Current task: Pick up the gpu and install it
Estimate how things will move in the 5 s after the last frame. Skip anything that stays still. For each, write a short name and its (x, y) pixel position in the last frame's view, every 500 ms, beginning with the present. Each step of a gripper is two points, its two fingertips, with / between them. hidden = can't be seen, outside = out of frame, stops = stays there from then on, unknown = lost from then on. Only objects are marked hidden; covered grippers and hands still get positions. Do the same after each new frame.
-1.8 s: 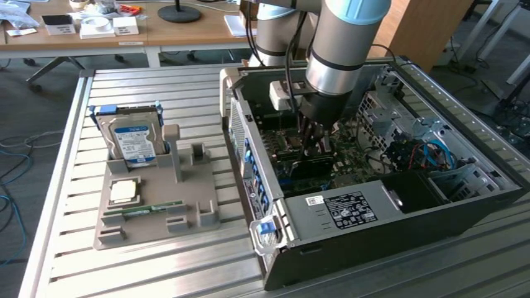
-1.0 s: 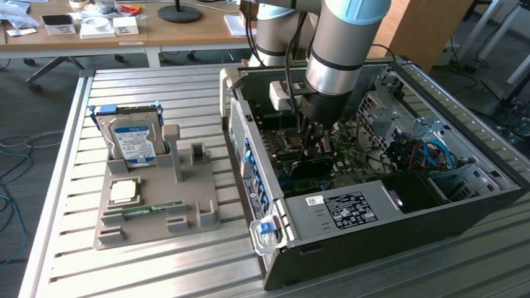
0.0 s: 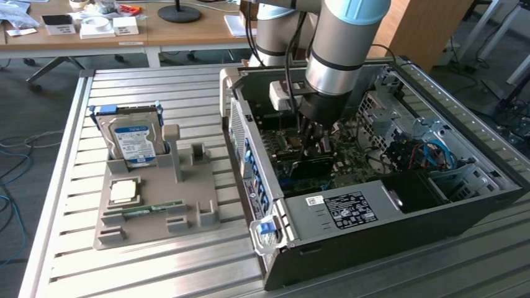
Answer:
gripper: (303, 159)/(303, 159) (301, 159)/(301, 160) (300, 160)/(301, 160) (300, 160)/(300, 160) (300, 160)/(300, 160) (300, 160)/(300, 160) (301, 158)/(301, 158) (303, 156)/(303, 157) (304, 155)/(304, 155) (305, 151)/(305, 151) (307, 146)/(307, 147)

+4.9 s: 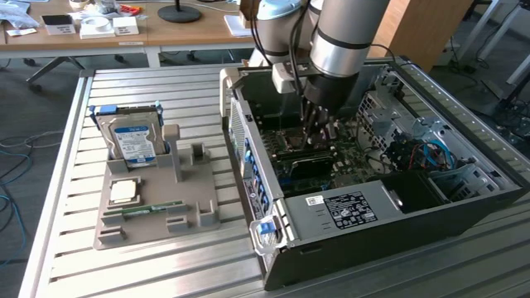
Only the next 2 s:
gripper: (306, 147)/(306, 148) (307, 143)/(308, 143) (309, 138)/(309, 138) (310, 133)/(310, 134) (311, 131)/(311, 131)

